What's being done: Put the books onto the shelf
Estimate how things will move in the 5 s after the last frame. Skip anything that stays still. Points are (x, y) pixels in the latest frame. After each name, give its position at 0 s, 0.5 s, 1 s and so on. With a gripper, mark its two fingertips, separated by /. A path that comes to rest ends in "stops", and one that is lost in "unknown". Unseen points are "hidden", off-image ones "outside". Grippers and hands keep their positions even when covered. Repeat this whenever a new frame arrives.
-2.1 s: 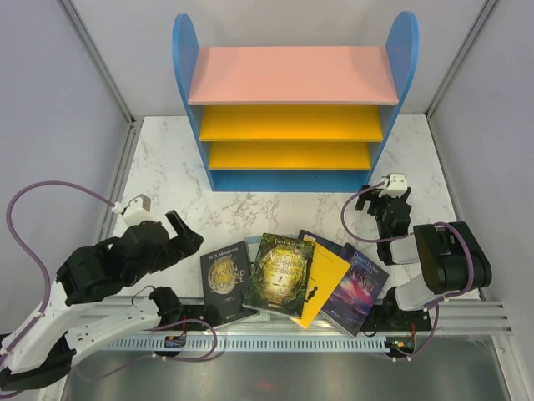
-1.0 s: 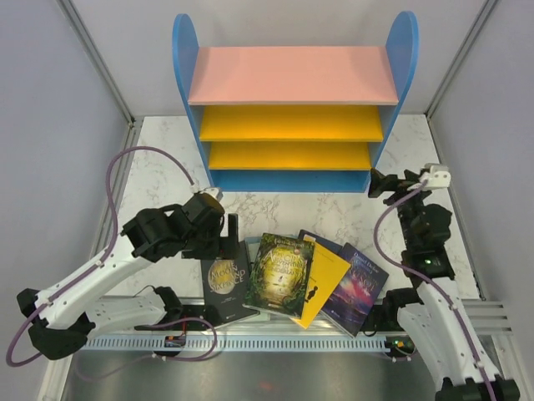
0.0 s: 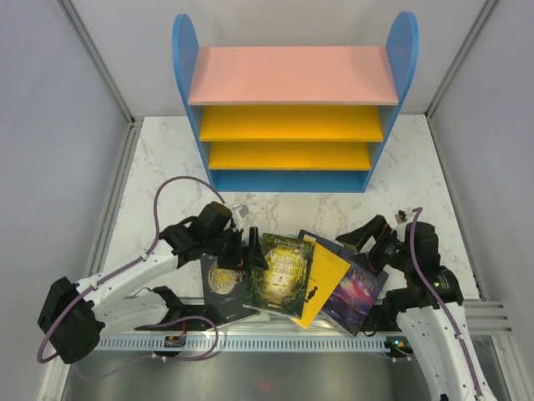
green and gold book: (279, 275) (279, 274) (278, 272) (277, 264) (275, 253) (277, 235) (277, 233) (293, 236) (319, 220) (318, 207) (327, 192)
yellow book: (310, 281) (310, 281) (306, 281) (296, 281) (290, 281) stops
black book with gold moon: (229, 283) (229, 283) (223, 282) (210, 280) (206, 279) stops
robot's left gripper: (245, 268)/(267, 267) (257, 270)/(274, 269) (261, 272)/(270, 271) (260, 261)/(261, 261) (258, 249)/(258, 248) (262, 232)/(263, 231) (261, 234)/(262, 232) (254, 246)/(265, 231) (247, 249)/(261, 236) (242, 247)/(257, 236) (241, 245)/(256, 233)
robot's right gripper: (337, 238)/(348, 256) (317, 248)/(334, 263) (285, 254)/(302, 265) (274, 252)/(291, 262) (286, 255)/(297, 267) (288, 255)/(297, 268) (293, 251)/(293, 252) (304, 254)/(304, 256) (328, 234)/(328, 236) (328, 217)/(328, 218) (338, 203)/(338, 204)

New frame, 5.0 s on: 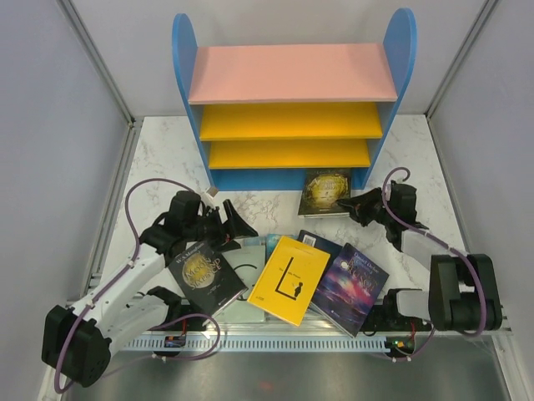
green and gold book: (326, 193) (332, 183) (332, 185) (332, 185) (332, 183) (330, 178) (330, 170) stops
robot's left gripper: (241, 245)/(256, 233) (241, 240)/(257, 229) (240, 239)/(257, 228) (240, 239)/(257, 228) (241, 239)/(257, 229) (237, 240)/(253, 230) (235, 241)/(251, 231) (236, 244)/(253, 234) (247, 266)/(262, 259) (260, 284)/(272, 279) (268, 290)/(270, 289)
robot's right gripper: (338, 203)/(338, 204) (347, 187)/(348, 188) (354, 192)/(354, 205) (352, 213)/(355, 223) (327, 222)/(328, 224) (323, 207)/(323, 207) (325, 195)/(325, 195) (330, 201)/(336, 212) (338, 198)/(349, 212) (336, 223)/(347, 238) (338, 232)/(349, 246)

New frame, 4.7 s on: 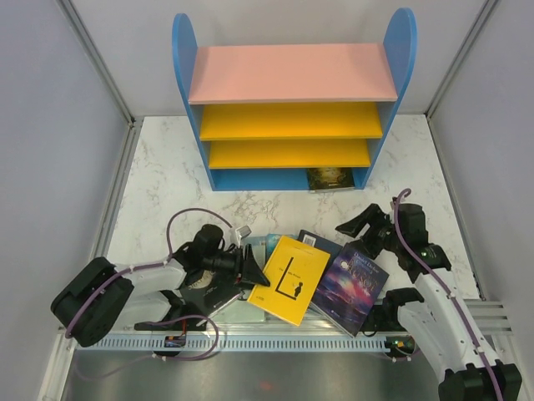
yellow book: (289, 280) (291, 260) (294, 241) (297, 224) (298, 215) (295, 210) (291, 218) (305, 199) (320, 179) (324, 177) (327, 176)
robot's left gripper: (263, 288)/(270, 284) (272, 287)/(272, 287) (274, 257)/(274, 257) (281, 237)/(281, 236) (282, 229)/(283, 228) (280, 225)/(281, 224) (279, 242)/(283, 233) (263, 241)/(270, 228) (252, 246)/(260, 233) (247, 251)/(255, 240) (244, 252)/(253, 240)
robot's right gripper: (337, 228)/(348, 243) (338, 233)/(350, 247) (333, 227)/(343, 244) (324, 226)/(330, 244) (312, 228)/(315, 239) (310, 226)/(310, 228) (308, 228)/(308, 230) (324, 210)/(324, 212) (335, 189)/(334, 191) (340, 185)/(340, 187) (343, 186)/(343, 188)

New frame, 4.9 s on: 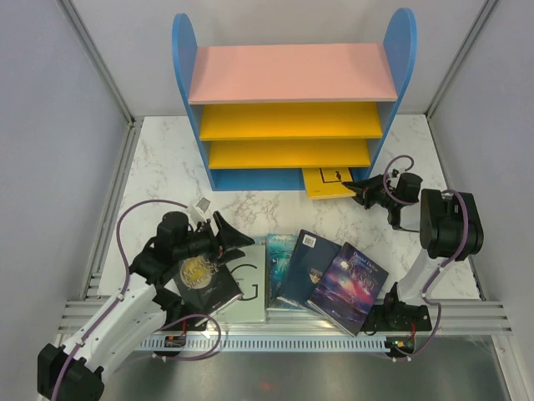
navy blue book: (310, 272) (310, 272) (310, 272) (310, 272) (310, 272) (310, 272) (310, 272) (311, 272) (315, 273) (319, 273) (322, 273)
teal ocean book: (293, 272) (293, 272) (293, 272) (293, 272) (293, 272) (293, 272) (293, 272) (293, 272) (297, 273) (301, 274) (305, 274)
robot's left gripper: (244, 252)/(253, 240) (242, 258)/(251, 246) (238, 266)/(249, 254) (238, 265)/(248, 253) (238, 264)/(248, 253) (238, 264)/(248, 253) (238, 265)/(249, 253) (238, 267)/(249, 256) (237, 277)/(251, 267) (265, 277)/(278, 270) (279, 283)/(291, 277)
robot's right gripper: (343, 185)/(343, 188) (345, 187)/(345, 189) (348, 179)/(348, 187) (345, 188)/(346, 201) (345, 206)/(345, 209) (346, 204)/(346, 204) (346, 191)/(346, 191) (342, 191)/(342, 197) (346, 209)/(350, 221) (341, 237)/(347, 249) (316, 246)/(324, 255)

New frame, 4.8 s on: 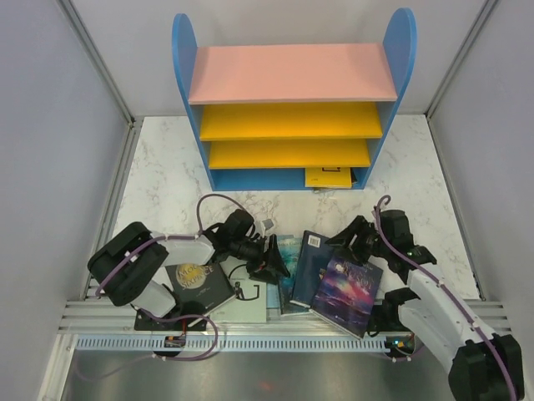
navy blue book: (320, 273) (324, 271) (328, 270) (331, 268) (334, 266) (337, 264) (336, 264) (327, 263) (289, 251) (270, 239) (260, 237)
purple galaxy book: (347, 292) (345, 287) (343, 281) (349, 280) (361, 282) (370, 283) (370, 280) (365, 276) (360, 292) stops
teal ocean book: (304, 274) (309, 273) (313, 273) (315, 272) (315, 272) (315, 272) (315, 272) (313, 272) (296, 267) stops
robot's left gripper: (277, 283)/(290, 276) (278, 284)/(291, 278) (291, 285)/(303, 279) (279, 276)/(293, 269) (268, 271)/(286, 266) (290, 264)/(309, 262) (315, 263)/(329, 258) (321, 261)/(325, 259) (273, 245)/(276, 243) (252, 235)/(255, 232) (247, 235)/(249, 232)
robot's right gripper: (325, 245)/(334, 255) (313, 245)/(319, 254) (311, 242)/(317, 250) (312, 244)/(325, 255) (353, 238)/(374, 254) (356, 240)/(376, 254) (348, 230)/(365, 242) (339, 227)/(355, 239) (309, 241)/(327, 252) (284, 237)/(298, 248) (283, 238)/(298, 249)

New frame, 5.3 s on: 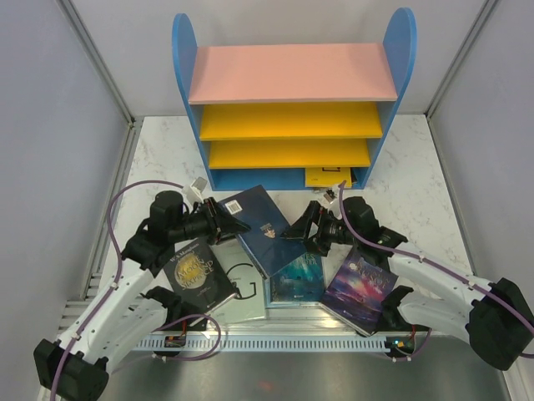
navy blue book: (263, 231) (263, 221) (272, 235) (269, 225) (259, 197) (250, 187) (242, 179) stops
robot's left gripper: (247, 229)/(249, 226) (246, 218)/(247, 215) (237, 239)/(251, 223) (215, 239)/(234, 226) (208, 251)/(229, 239) (204, 260)/(225, 248) (203, 263)/(224, 252) (205, 262)/(226, 250) (201, 269)/(222, 257) (200, 271)/(221, 259) (199, 273)/(221, 261)
robot's right gripper: (281, 236)/(295, 248) (286, 233)/(286, 235) (290, 245)/(290, 247) (282, 233)/(284, 236) (271, 204)/(272, 207) (255, 187)/(256, 190) (254, 184)/(255, 204) (253, 208)/(254, 212) (243, 203)/(243, 203) (236, 196)/(236, 196) (239, 201)/(240, 205)

